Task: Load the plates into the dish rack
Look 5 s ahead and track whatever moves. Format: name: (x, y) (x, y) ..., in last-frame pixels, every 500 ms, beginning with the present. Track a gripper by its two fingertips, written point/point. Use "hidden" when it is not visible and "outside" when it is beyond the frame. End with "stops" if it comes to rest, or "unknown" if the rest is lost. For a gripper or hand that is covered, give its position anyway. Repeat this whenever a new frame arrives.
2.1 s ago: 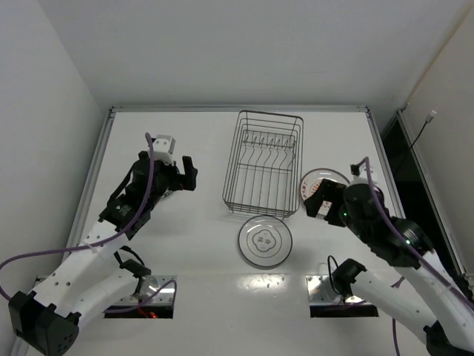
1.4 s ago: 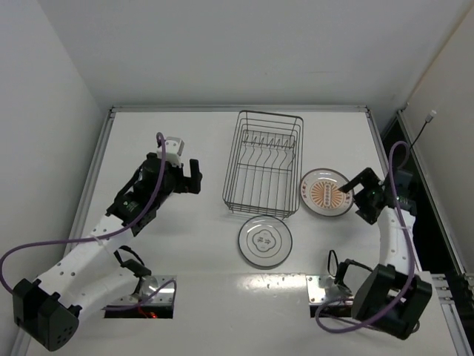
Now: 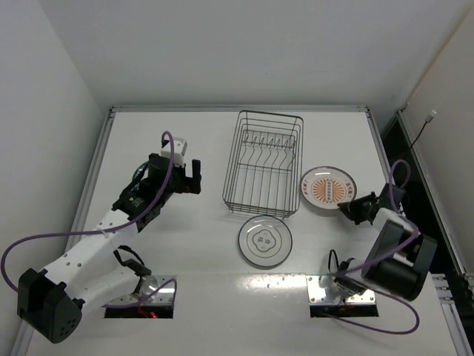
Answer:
plate with orange sunburst pattern: (328, 188) (330, 132) (303, 135) (288, 141) hidden hidden hidden (291, 144) stops
plate with green patterned rim: (156, 179) (156, 179) (156, 179) (156, 179) (156, 179) (156, 179) (156, 179) (156, 179) (156, 179) (153, 178) (176, 162)
robot's left gripper: (175, 172)/(201, 177) (175, 172)/(201, 177) (175, 173)/(201, 177) (175, 172)/(201, 177) (174, 172)/(200, 177) (173, 173)/(200, 177) (172, 174)/(198, 178) (164, 177)/(190, 179) (164, 176)/(185, 178) (174, 178)/(174, 178) (186, 140)/(186, 140)
robot's right gripper: (340, 205)/(340, 205) (356, 136)/(356, 136) (321, 137)/(321, 137) (300, 138)/(300, 138) (310, 127)/(311, 127) (306, 140)/(306, 140) (300, 144)/(300, 145) (296, 136)/(318, 141) (298, 147)/(323, 152) (304, 156)/(328, 160) (312, 169)/(336, 174)

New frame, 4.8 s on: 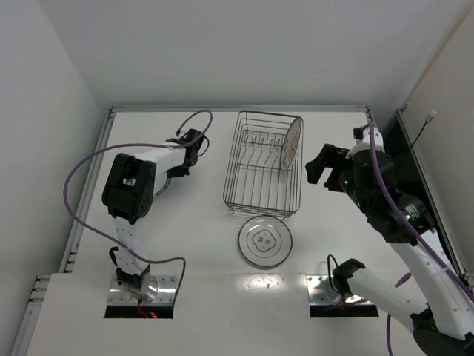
plate with green patterned rim: (149, 177) (223, 138) (274, 125) (280, 140) (284, 141) (285, 131) (281, 135) (281, 146) stops
robot's left gripper: (172, 175)/(172, 175) (213, 85)/(213, 85) (272, 120)/(272, 120) (279, 127)/(279, 127) (283, 132)/(283, 132) (285, 118)/(285, 118) (282, 123)/(282, 123) (282, 133)/(285, 133) (277, 146)/(295, 148) (241, 152)/(263, 168) (184, 178)/(210, 188)
robot's right gripper: (308, 165)/(333, 169) (315, 174)/(340, 179) (320, 183)/(344, 187) (323, 188)/(347, 192) (323, 194)/(348, 198) (324, 194)/(348, 198) (325, 196)/(350, 200) (326, 197)/(351, 201) (324, 206)/(348, 212) (291, 240)/(305, 253) (284, 240)/(290, 251)

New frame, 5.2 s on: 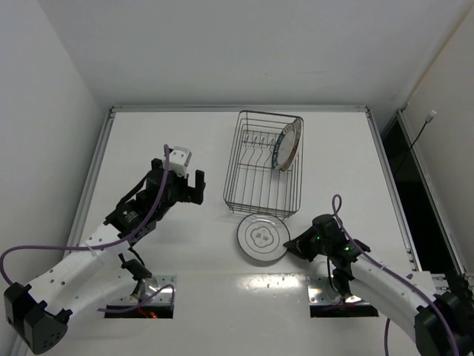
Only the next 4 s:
white plate with thin black rim: (263, 237) (273, 230) (301, 199) (292, 146) (288, 129) (287, 133) (282, 136) (278, 140) (275, 145)
robot's left gripper: (178, 175)/(204, 183) (165, 174)/(193, 178) (157, 175)/(186, 176) stops
robot's right gripper: (286, 247)/(286, 247) (290, 251)/(290, 251) (325, 209)/(325, 209) (309, 129)/(309, 129) (304, 118)/(304, 118) (297, 122)/(297, 122) (291, 123)/(291, 123) (286, 132)/(286, 132) (281, 141)/(285, 141)

